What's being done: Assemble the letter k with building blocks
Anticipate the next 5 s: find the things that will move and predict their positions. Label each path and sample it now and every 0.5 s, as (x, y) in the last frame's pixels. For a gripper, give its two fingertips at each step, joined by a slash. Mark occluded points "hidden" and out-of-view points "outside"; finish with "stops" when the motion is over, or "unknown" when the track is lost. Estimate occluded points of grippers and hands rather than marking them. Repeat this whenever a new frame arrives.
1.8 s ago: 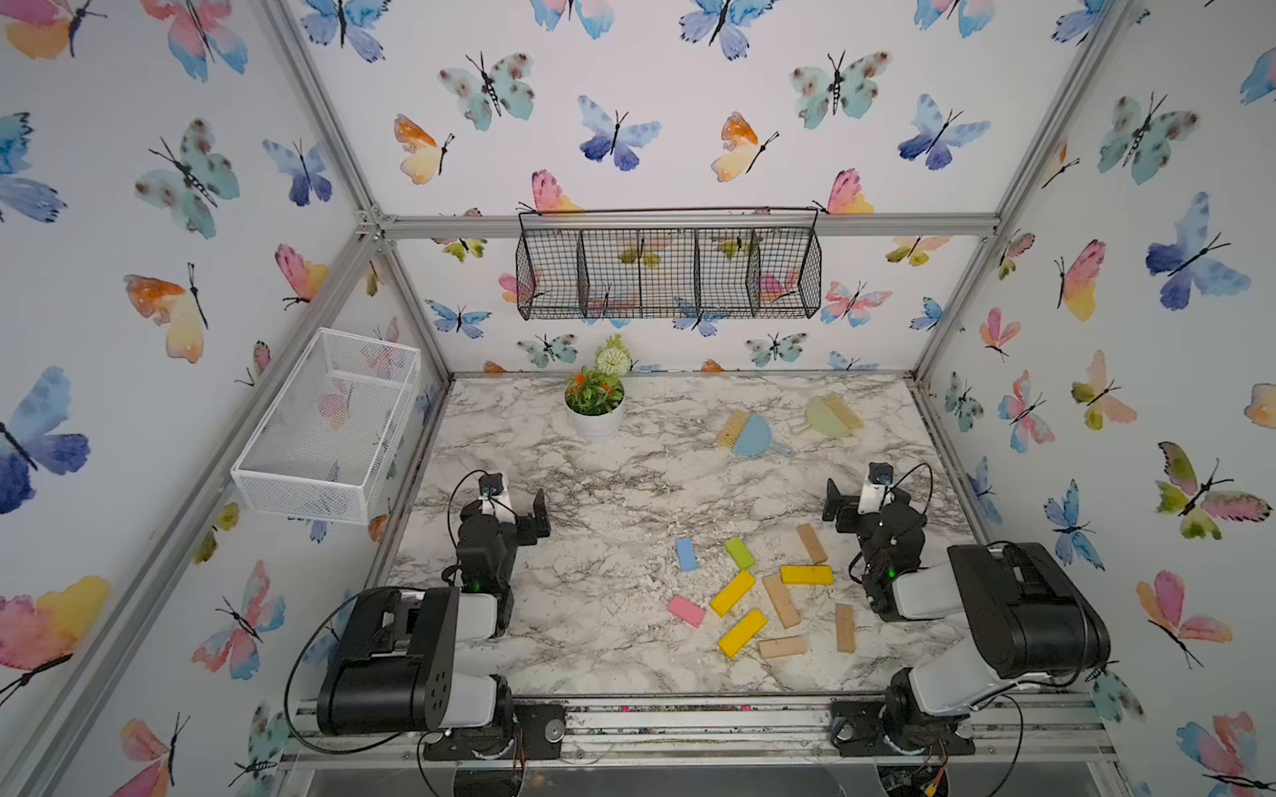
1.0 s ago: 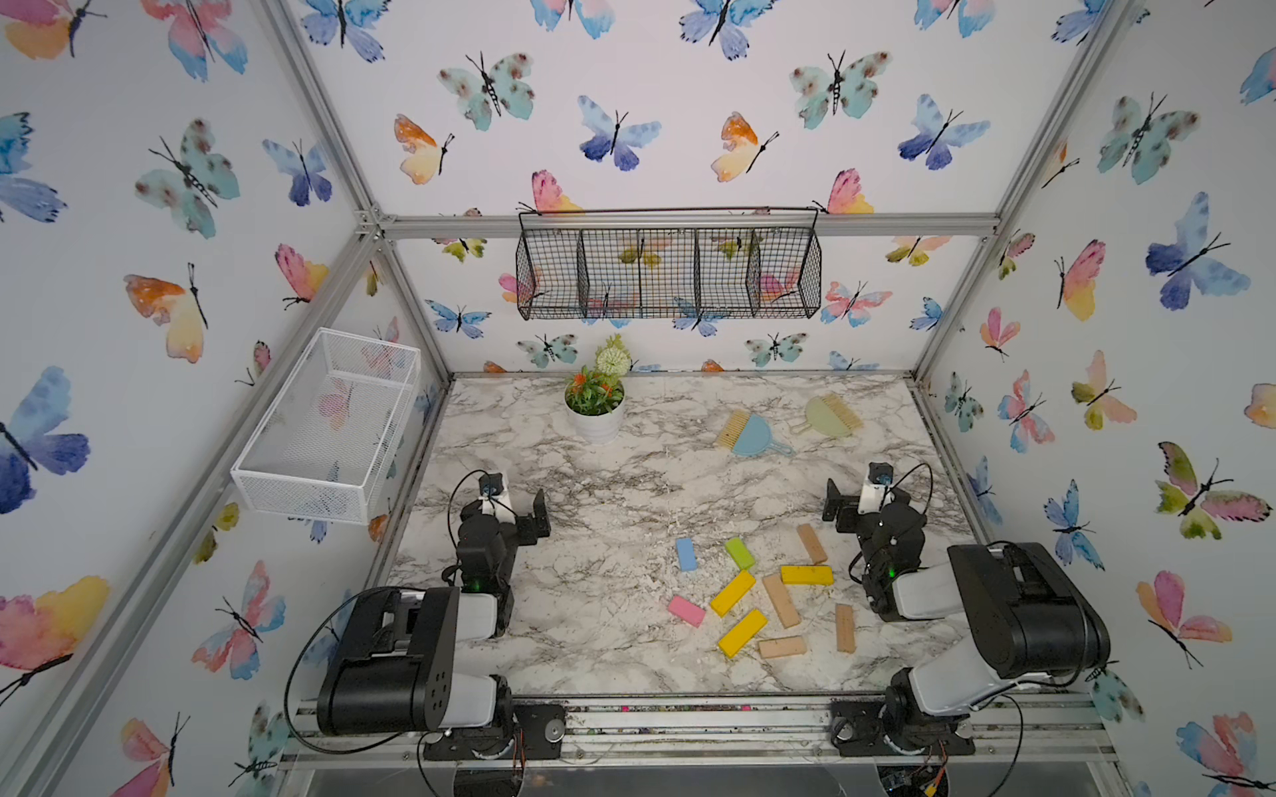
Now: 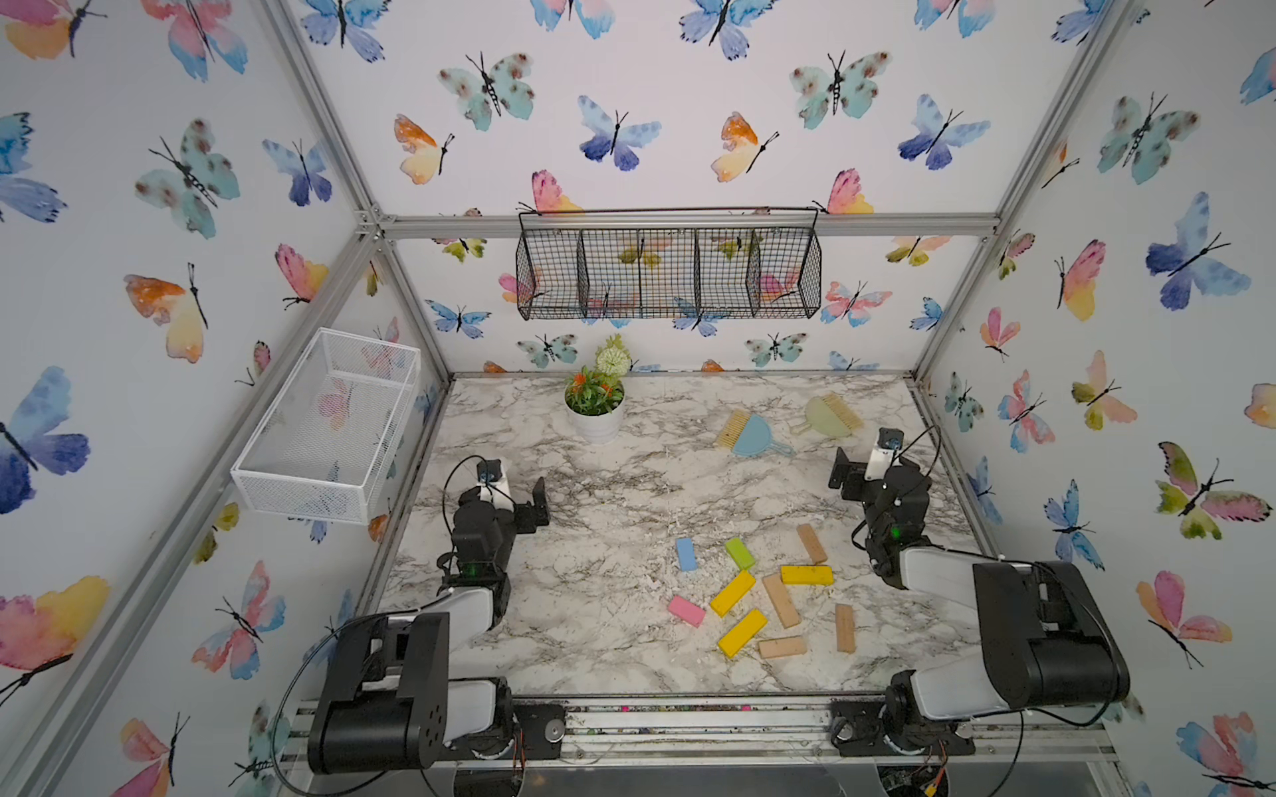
blue block: (686, 554) (686, 554) (686, 554) (686, 554) (686, 554) (686, 554) (686, 554) (687, 552) (687, 551) (682, 544) (660, 521)
robot's left gripper: (489, 484)/(541, 481) (516, 418)/(559, 405) (535, 443)/(571, 428) (535, 433)/(573, 423) (532, 433)/(573, 427) (512, 441)/(557, 430) (510, 447)/(555, 433) stops
robot's right gripper: (838, 451)/(888, 455) (815, 424)/(856, 432) (715, 447)/(758, 438) (685, 478)/(720, 467) (657, 503)/(689, 489) (664, 534)/(695, 524) (672, 547)/(699, 540) (675, 556)/(698, 549) (675, 563)/(695, 557) (667, 545)/(680, 541) (632, 505)/(645, 504)

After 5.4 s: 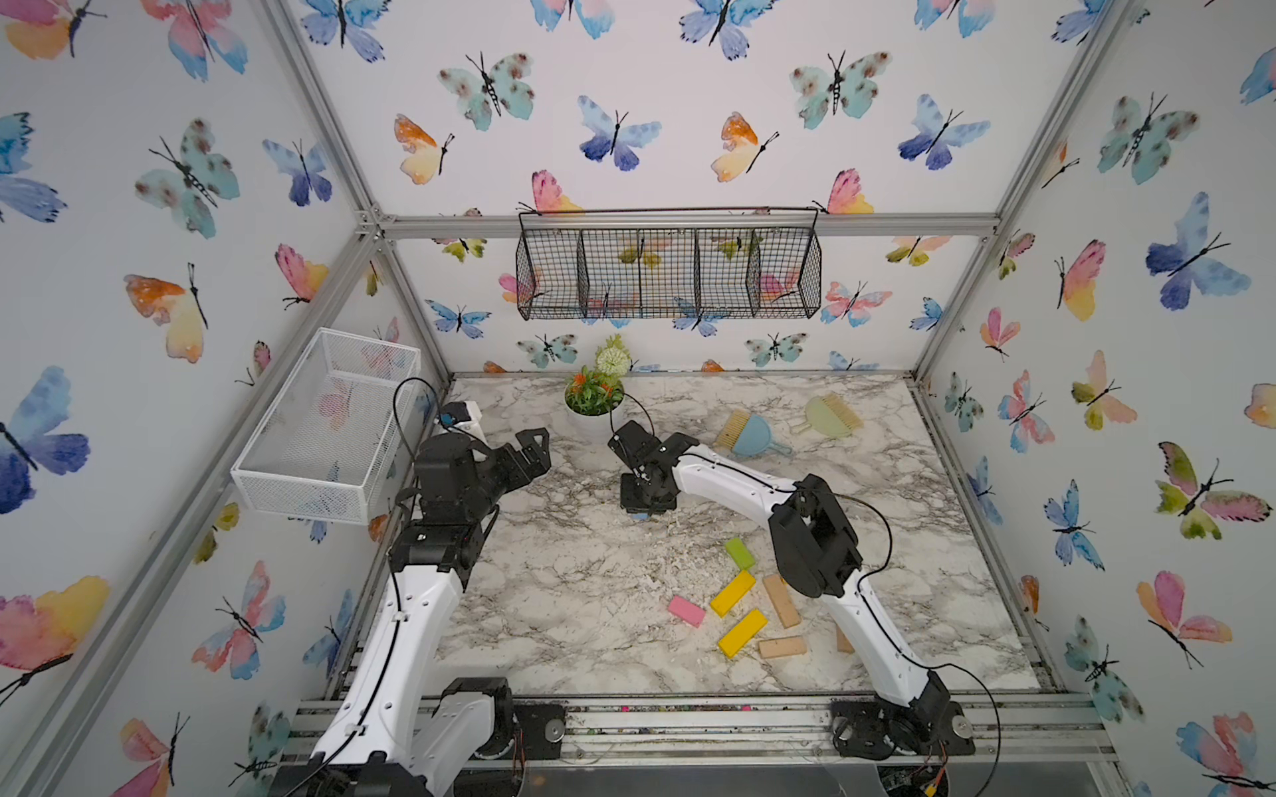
green block: (740, 554) (740, 554) (740, 554) (740, 554) (740, 554) (740, 554) (740, 554) (740, 554) (738, 555) (735, 555) (715, 543)
robot's left gripper: (501, 452)/(547, 432) (501, 452)/(547, 432) (501, 452)/(547, 432) (501, 452)/(546, 432) (503, 452)/(547, 433) (621, 489)/(665, 498) (704, 531)/(743, 545) (726, 555)/(760, 549) (731, 559)/(755, 548) (726, 561)/(741, 553) (719, 547)/(732, 545)
robot's right gripper: (629, 507)/(642, 507) (631, 507)/(644, 508) (631, 509)/(644, 509) (628, 507)/(646, 508) (623, 498)/(656, 503) (698, 452)/(740, 456) (799, 458)/(840, 473) (815, 469)/(857, 486) stops

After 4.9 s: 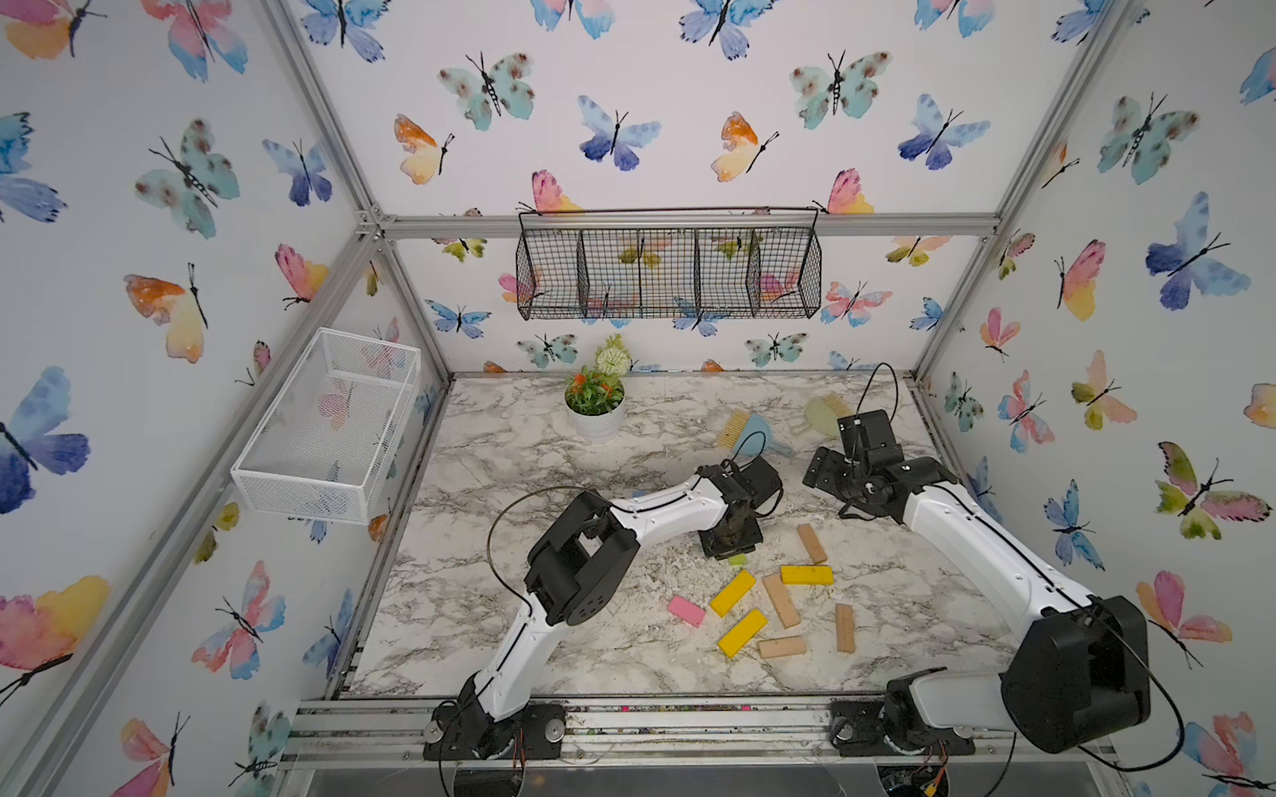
green block: (732, 550) (650, 518) (642, 536) stops
robot's left gripper: (726, 552)/(739, 548) (650, 521)/(664, 519) (638, 545)/(651, 544) (636, 541)/(649, 540) (636, 538)/(649, 537) (634, 538)/(648, 537) (632, 536)/(645, 535) (631, 536)/(644, 535) (623, 537)/(649, 536) (616, 500)/(656, 493) (524, 485)/(555, 463)
robot's right gripper: (812, 470)/(853, 489) (801, 473)/(840, 491) (791, 473)/(830, 491) (790, 473)/(829, 491) (790, 473)/(829, 491) (790, 473)/(829, 491) (790, 475)/(829, 493) (790, 475)/(829, 493) (784, 475)/(828, 495) (726, 489)/(764, 490) (669, 588)/(694, 568)

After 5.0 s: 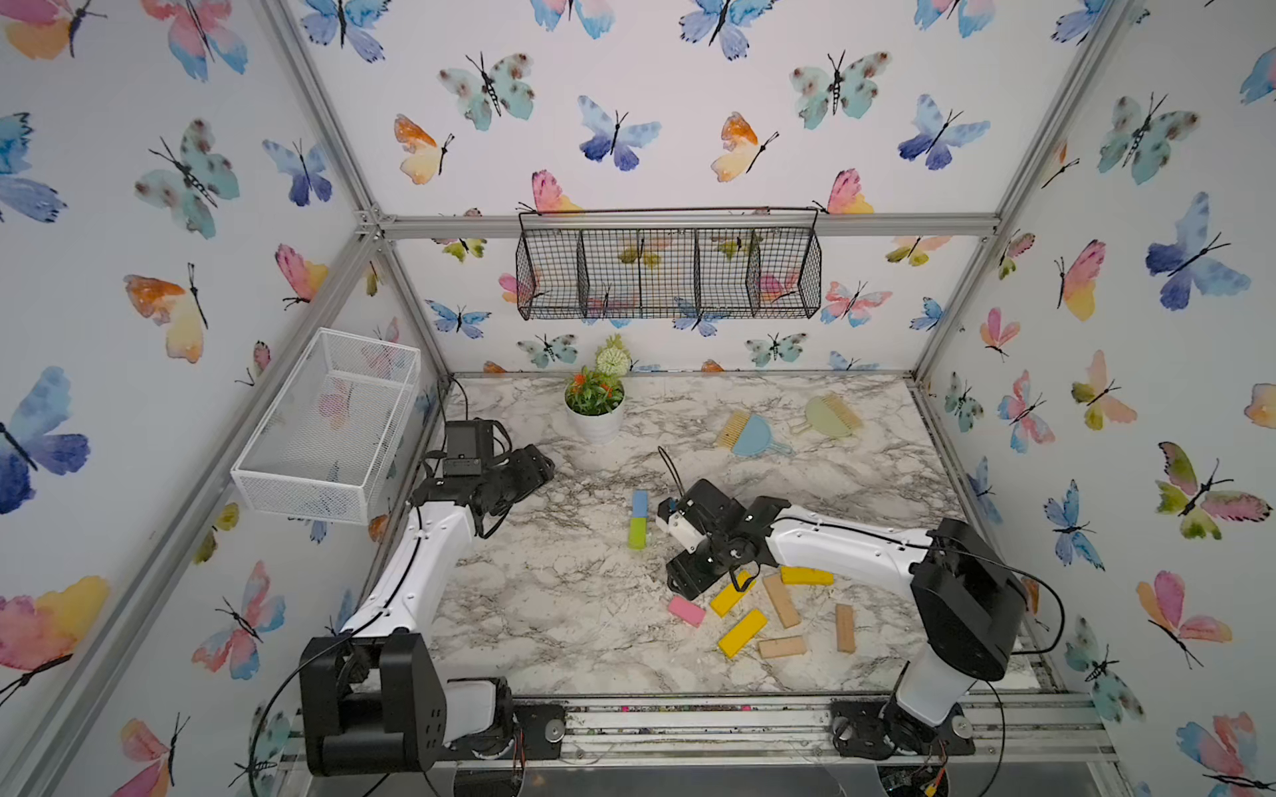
pink block: (686, 610) (686, 610) hidden hidden hidden (618, 556) (629, 559) (636, 561) stops
robot's right gripper: (669, 588)/(693, 569) (671, 621)/(690, 598) (677, 623)/(693, 603) (665, 603)/(675, 592) (606, 563)/(619, 558) (604, 553)/(619, 553) (623, 560)/(638, 560) stops

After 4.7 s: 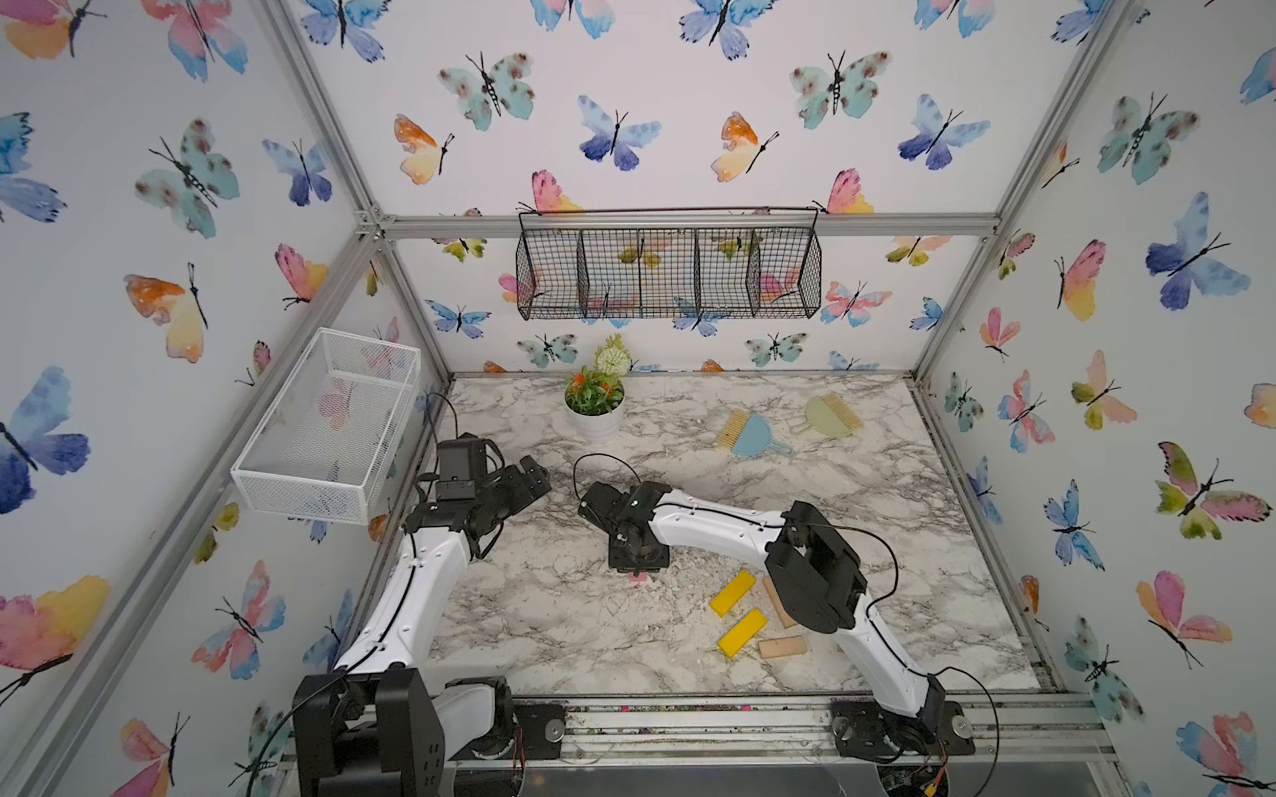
robot's left gripper: (506, 502)/(547, 473) (506, 502)/(547, 474) (506, 503)/(547, 475) (506, 503)/(547, 475) (507, 504)/(548, 475) (568, 498)/(616, 487) (672, 521)/(719, 537) (720, 563)/(750, 582) (729, 576)/(754, 594) (728, 579)/(749, 597) (724, 582)/(741, 597)
robot's right gripper: (629, 564)/(644, 564) (629, 563)/(643, 562) (629, 562)/(643, 562) (628, 561)/(645, 561) (618, 558)/(649, 558) (636, 498)/(672, 501) (758, 470)/(800, 489) (807, 474)/(847, 500) stops

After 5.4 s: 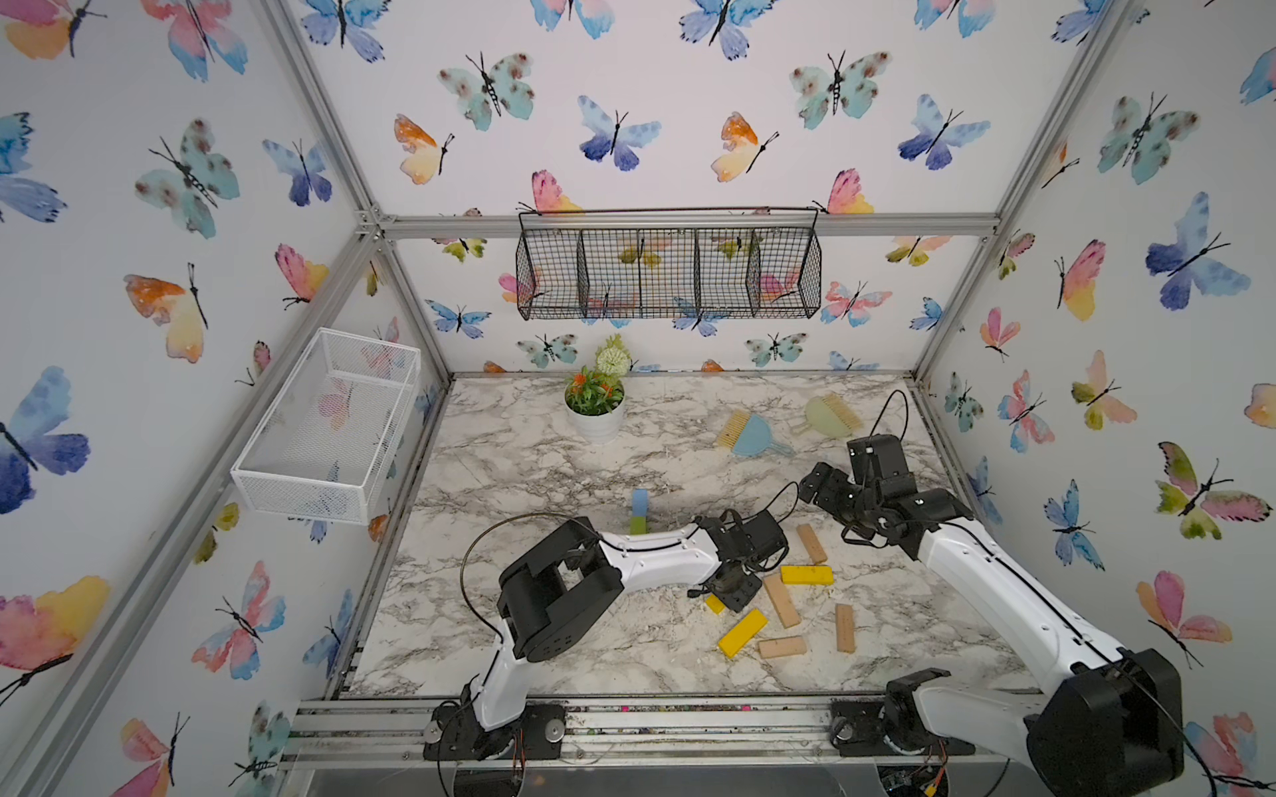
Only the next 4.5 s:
yellow block: (728, 592) (702, 532) (687, 523) (672, 514) stops
robot's left gripper: (724, 581)/(736, 592) (700, 519)/(715, 530) (673, 491)/(687, 500) (667, 505)/(681, 513) (661, 505)/(676, 513) (660, 510)/(674, 519) (659, 510)/(676, 520) (659, 506)/(680, 518) (656, 452)/(697, 469) (604, 458)/(655, 466)
robot's right gripper: (802, 484)/(841, 509) (797, 490)/(837, 515) (791, 494)/(830, 519) (789, 494)/(827, 519) (788, 494)/(827, 519) (787, 494)/(825, 519) (786, 494)/(824, 519) (785, 496)/(823, 522) (776, 504)/(815, 527) (734, 529)/(766, 549)

